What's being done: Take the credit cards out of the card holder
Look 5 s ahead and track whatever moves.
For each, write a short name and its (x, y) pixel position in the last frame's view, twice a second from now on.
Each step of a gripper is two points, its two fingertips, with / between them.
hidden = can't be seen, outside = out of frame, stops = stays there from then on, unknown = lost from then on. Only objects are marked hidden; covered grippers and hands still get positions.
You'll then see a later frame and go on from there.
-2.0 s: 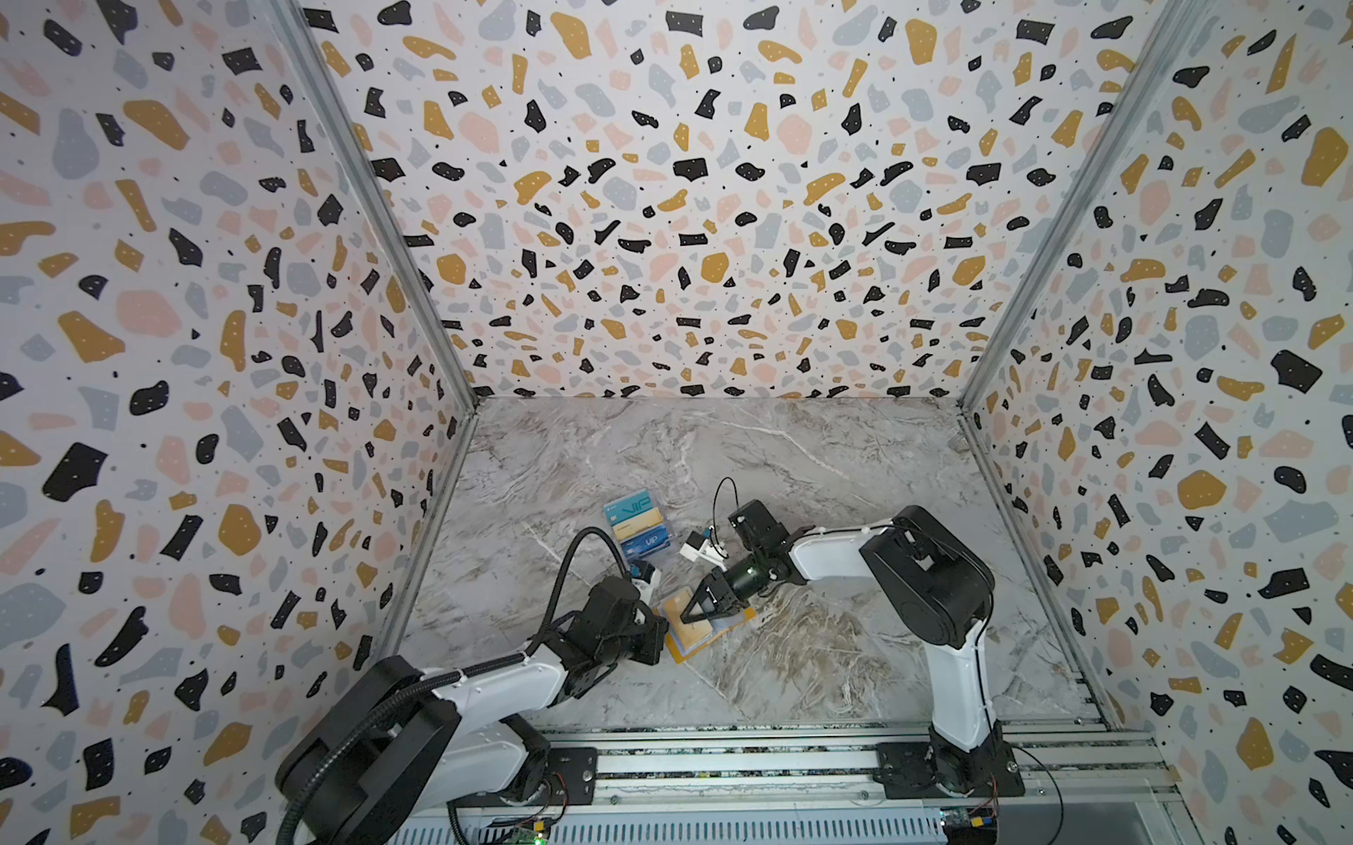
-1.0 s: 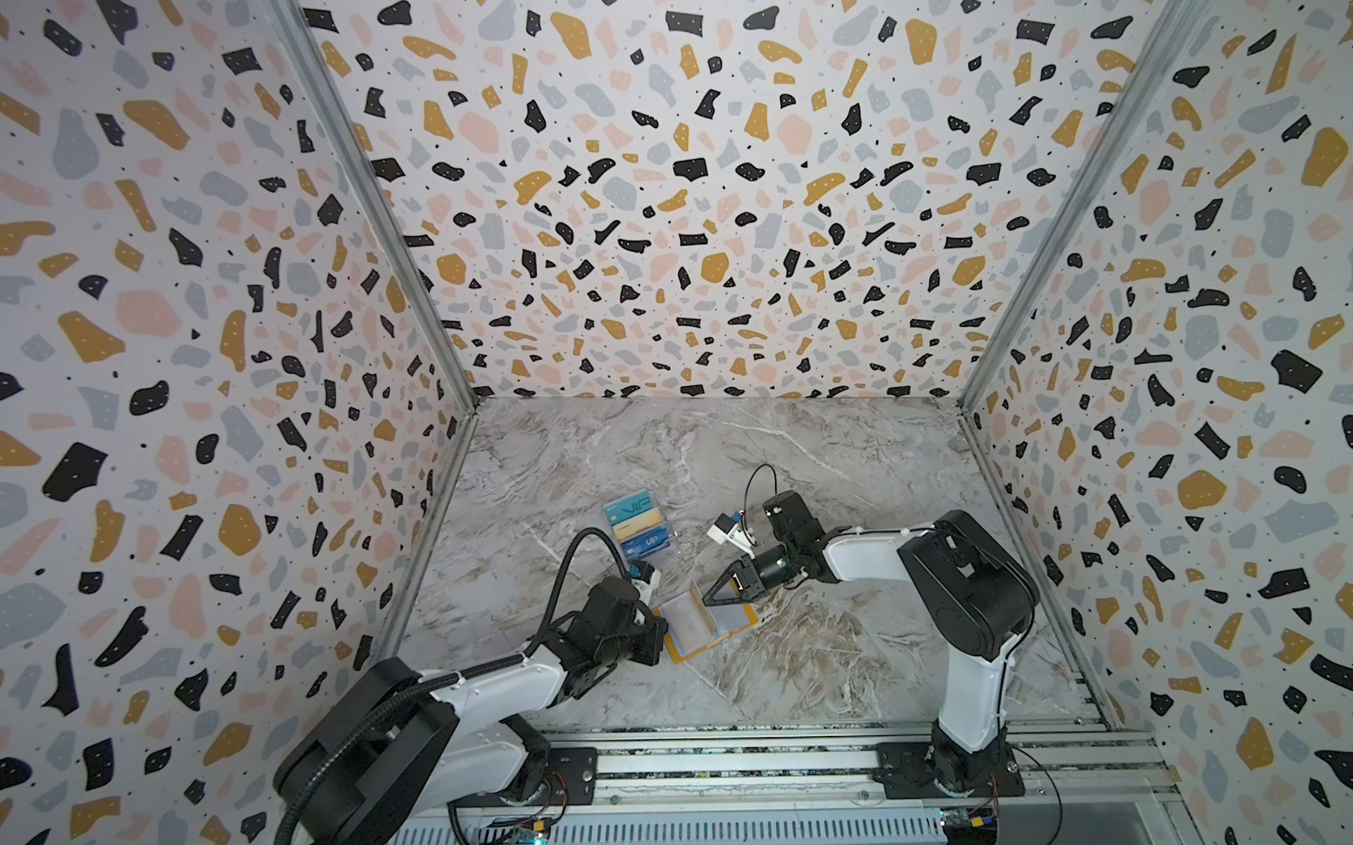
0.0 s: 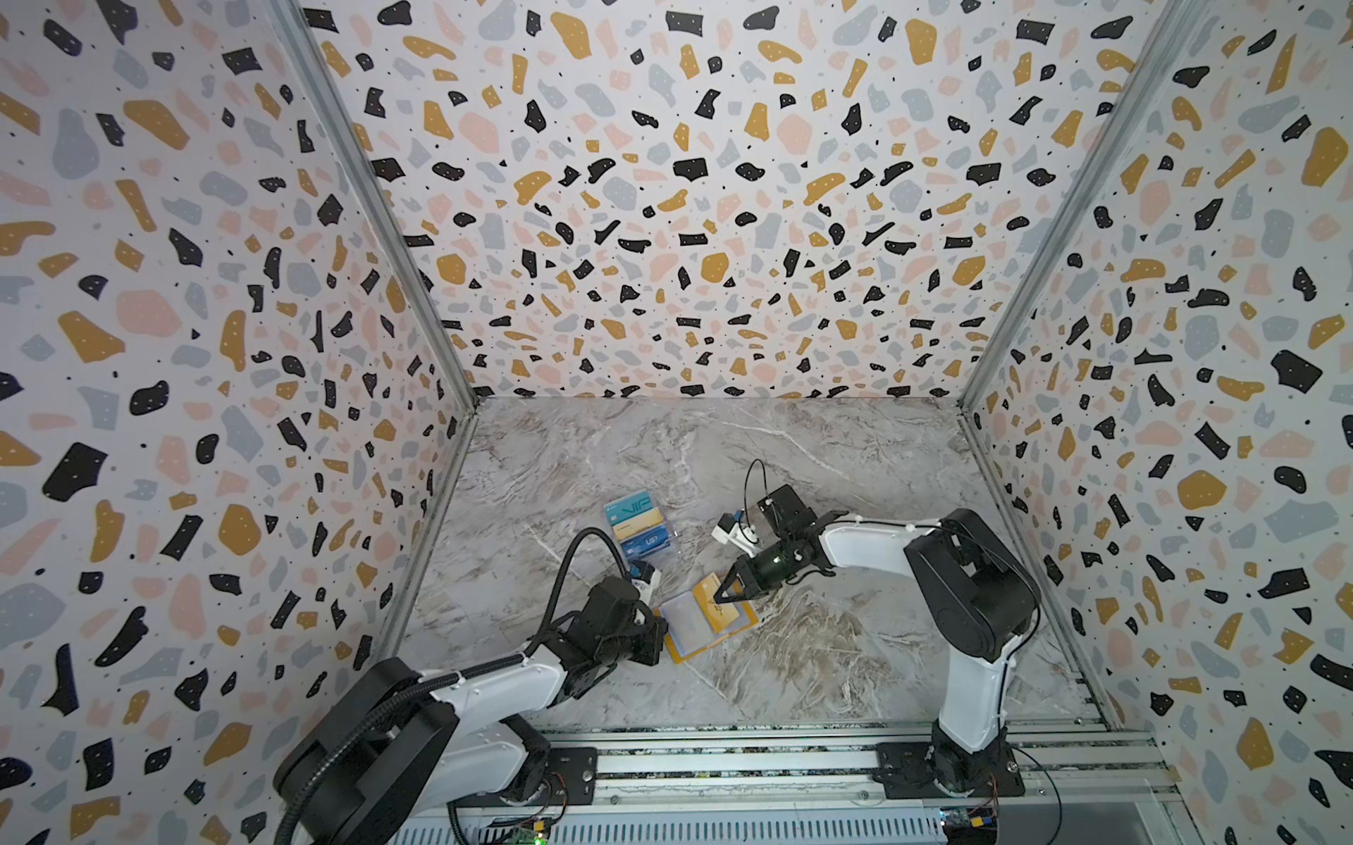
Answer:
gold credit card: (717, 602) (725, 566) (710, 569) (699, 581) (691, 573) (680, 544) (672, 534) (692, 528) (701, 554) (691, 579) (689, 579)
robot's left gripper: (665, 627)/(665, 627) (653, 588)/(678, 595) (667, 554)/(688, 563) (694, 564)/(695, 565) (685, 553)/(686, 553) (666, 524)/(666, 524) (650, 518)/(650, 518) (638, 516)/(660, 521) (659, 516)/(682, 534) (676, 561)/(687, 578) (679, 567)/(686, 579)
robot's right gripper: (717, 599)/(717, 599) (726, 567)/(727, 566) (709, 568)/(709, 568) (699, 581)/(698, 581) (711, 592)/(711, 576) (686, 563)/(689, 553) (681, 536)/(681, 534) (710, 528)/(710, 528) (713, 554)/(713, 554) (699, 574)/(699, 573) (701, 580)/(700, 580)

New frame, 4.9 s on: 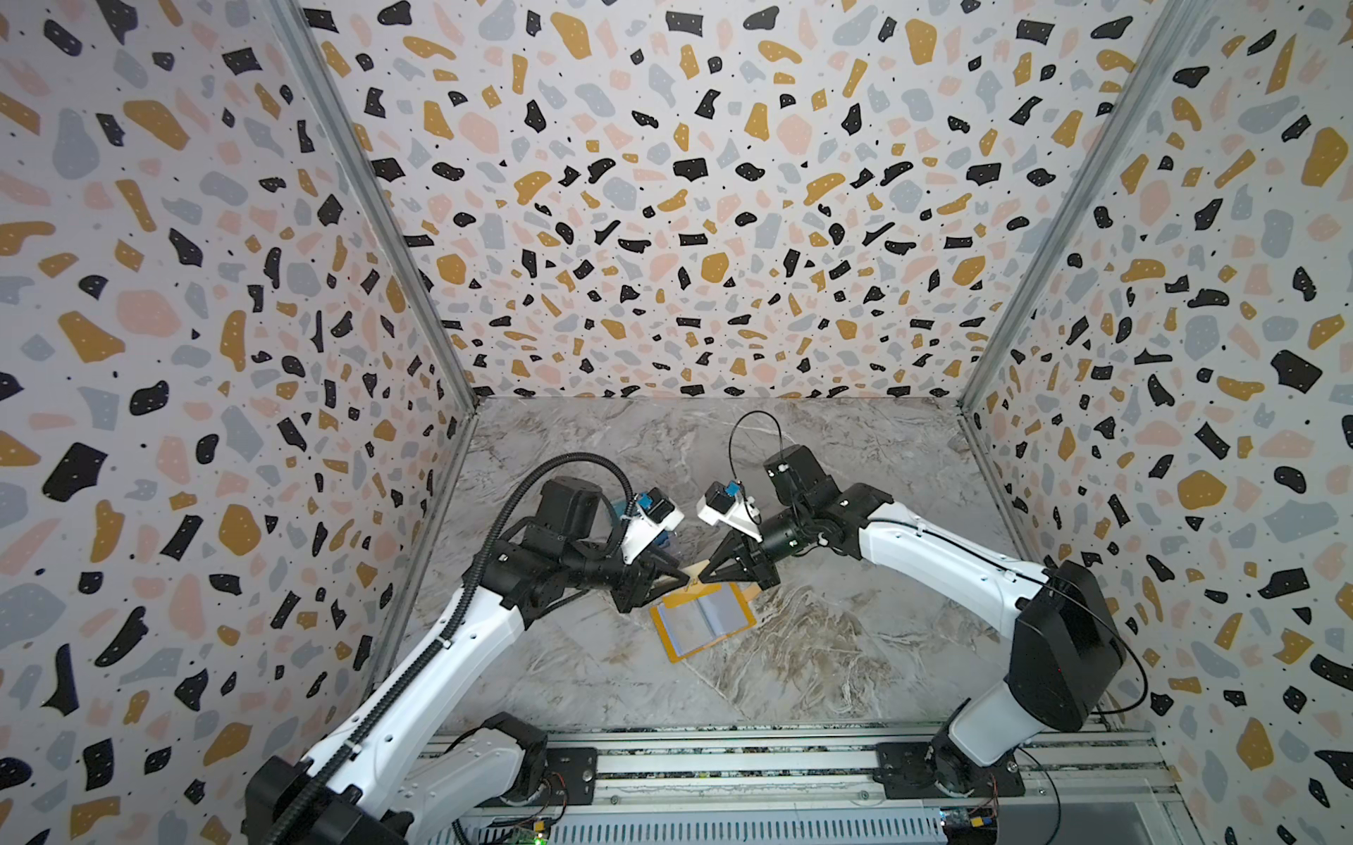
gold credit card: (689, 579) (689, 579) (681, 576) (651, 534) (645, 522) stops
robot's left gripper: (678, 565)/(686, 579) (684, 573)/(685, 576) (682, 572)/(682, 572) (652, 530)/(653, 530) (643, 521)/(643, 521) (642, 515)/(642, 515) (641, 512)/(641, 512) (639, 515)/(639, 515) stops
robot's right gripper: (700, 580)/(700, 579) (698, 577)/(698, 576) (712, 574)/(713, 548) (732, 559)/(750, 528) (744, 555)/(769, 525) (751, 548)/(778, 518) stops

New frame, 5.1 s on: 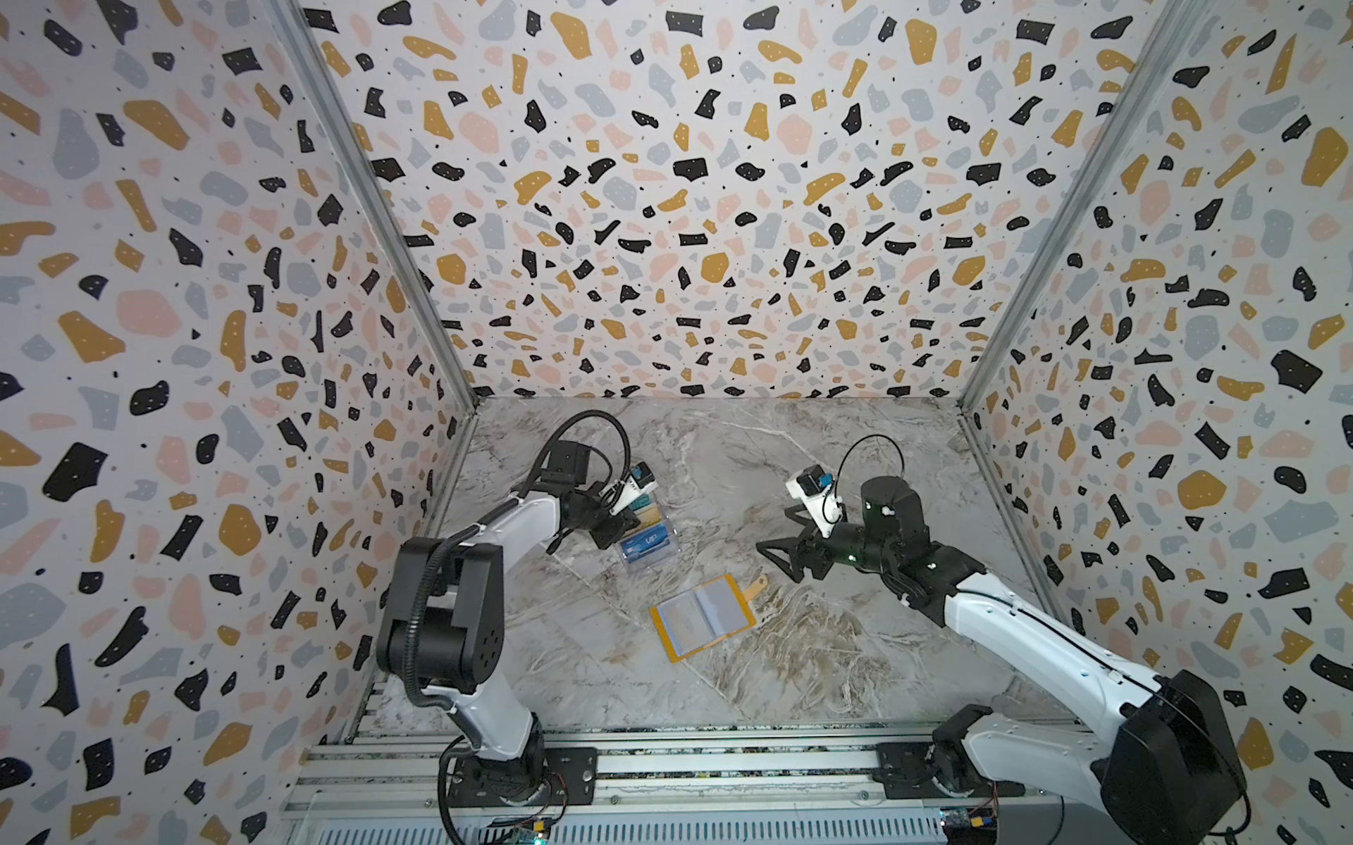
robot's left gripper: (633, 517)/(637, 524) (625, 490)/(635, 501) (632, 523)/(648, 530) (644, 581)/(657, 584) (655, 607)/(657, 607) stops
robot's right gripper: (759, 545)/(786, 514) (757, 547)/(784, 518) (732, 556)/(760, 527) (721, 581)/(751, 553) (701, 603)/(729, 576) (682, 621)/(708, 594) (669, 628)/(697, 600) (672, 620)/(694, 599) (678, 612)/(699, 594) (696, 598)/(715, 583) (719, 583)/(740, 570)

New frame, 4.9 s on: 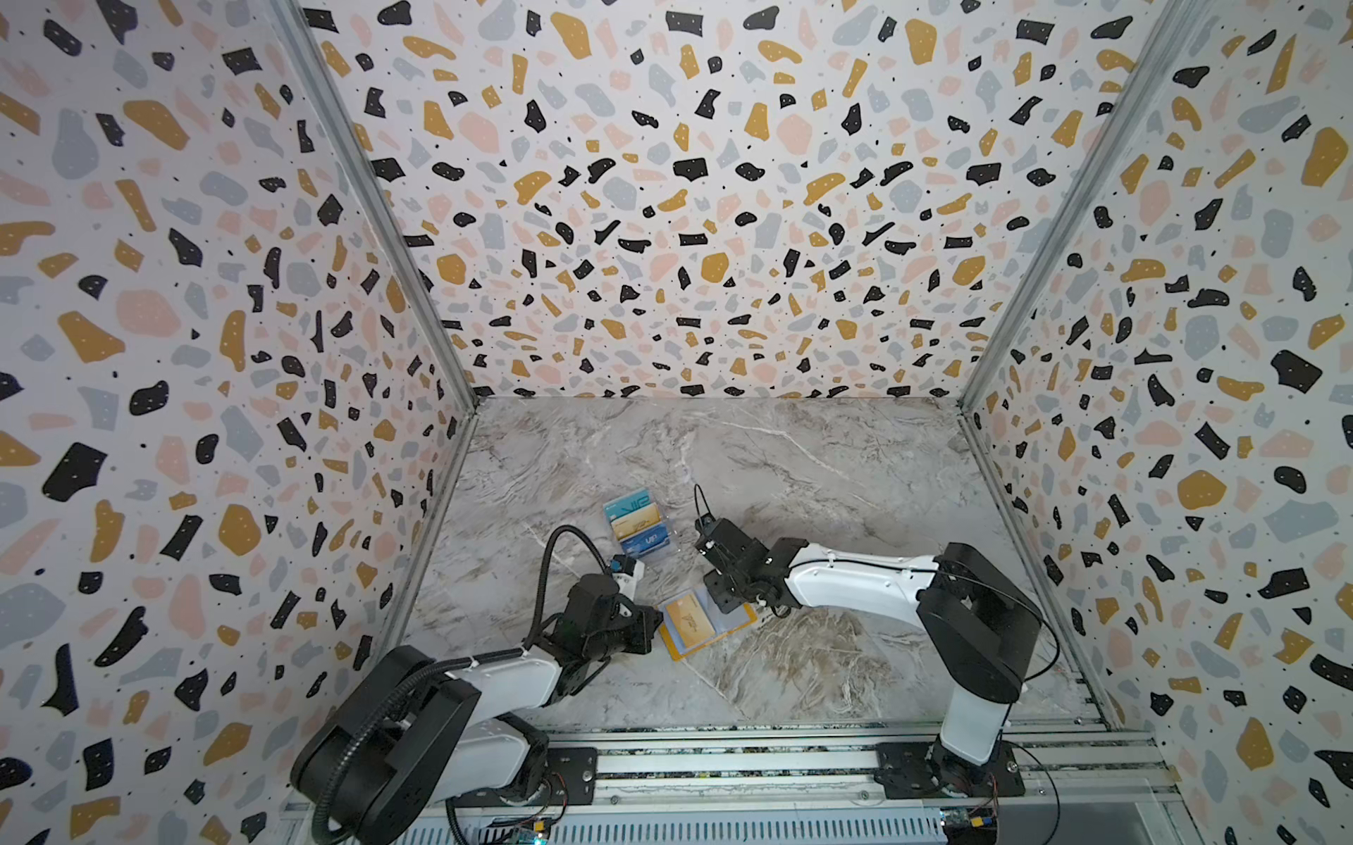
robot's right gripper: (715, 585)/(735, 572) (732, 583)/(752, 569) (692, 608)/(704, 601) (693, 616)/(704, 611) (692, 622)/(701, 620) stops

